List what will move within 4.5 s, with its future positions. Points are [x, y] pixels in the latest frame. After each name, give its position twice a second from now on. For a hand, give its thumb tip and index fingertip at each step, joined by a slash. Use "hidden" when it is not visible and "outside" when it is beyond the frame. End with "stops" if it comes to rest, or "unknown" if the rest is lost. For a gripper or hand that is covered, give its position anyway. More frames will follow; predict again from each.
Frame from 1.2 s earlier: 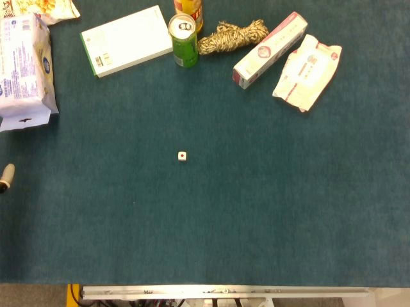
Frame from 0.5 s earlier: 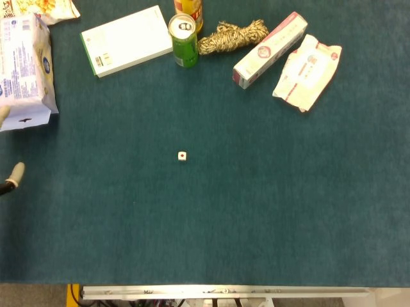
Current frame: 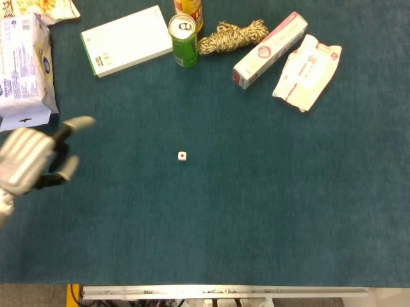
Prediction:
small white die: [182, 156] [182, 156] [182, 156] [182, 156] [181, 145] [179, 137] [179, 136] [177, 134] [172, 127] [172, 127]
five-fingered robot hand: [75, 159]/[92, 121] [135, 171]/[162, 157] [158, 180]/[181, 171] [161, 172]/[183, 163] [162, 163]/[184, 152] [162, 154]/[184, 141] [164, 159]/[187, 145] [163, 156]/[184, 142] [156, 146]/[177, 132] [147, 138]/[171, 118]

